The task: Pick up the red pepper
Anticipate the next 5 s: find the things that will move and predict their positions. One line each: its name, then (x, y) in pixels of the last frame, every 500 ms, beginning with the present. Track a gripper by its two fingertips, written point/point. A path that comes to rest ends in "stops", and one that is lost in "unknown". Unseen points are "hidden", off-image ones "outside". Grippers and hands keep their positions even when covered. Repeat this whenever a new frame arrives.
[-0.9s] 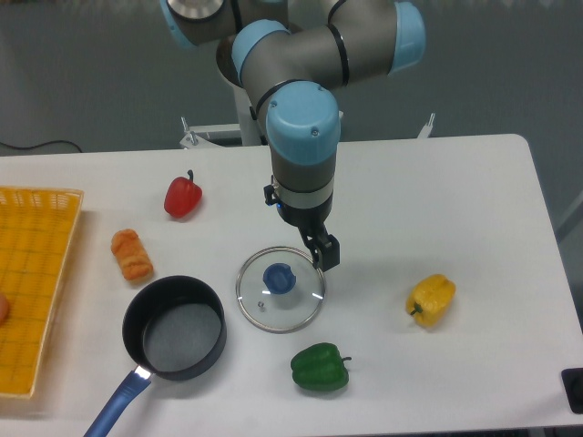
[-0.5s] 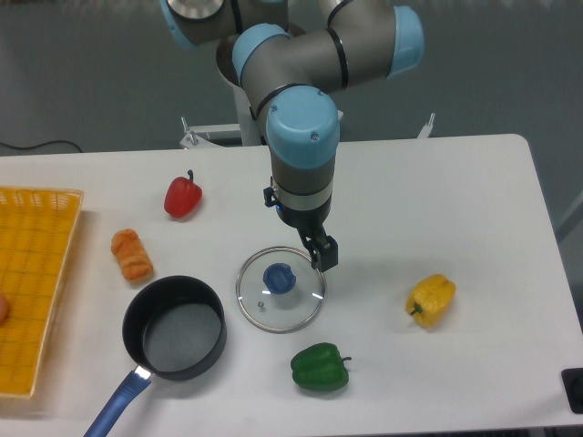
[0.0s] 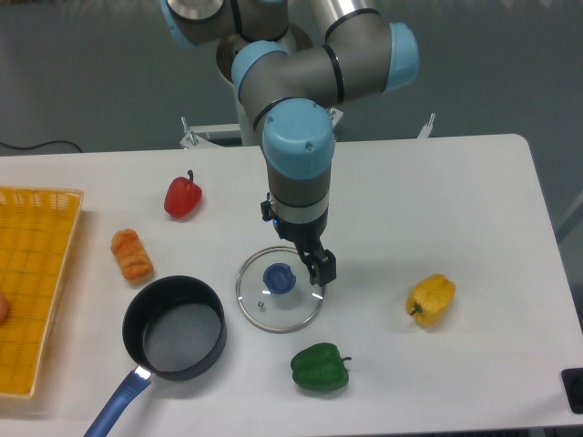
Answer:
gripper: (316, 279)/(287, 237) (322, 302)/(292, 262) (272, 268)/(250, 228) (238, 227)/(202, 200) (226, 182)/(185, 163) (207, 180)/(166, 165) (204, 192)/(166, 179) (190, 187)/(153, 174) (189, 194)/(155, 181) (192, 198)/(158, 186) (194, 203)/(162, 191)

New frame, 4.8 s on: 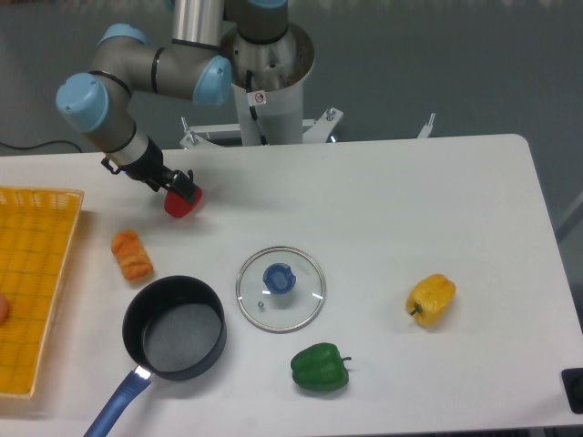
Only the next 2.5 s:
red bell pepper: (183, 197) (185, 199) (186, 201) (184, 205) (179, 210) (194, 222)
gripper: (193, 201)/(160, 189) (196, 205)/(164, 192) (196, 207)/(176, 199) (189, 212)/(173, 206) (185, 216)/(169, 208) (200, 231)/(183, 219)

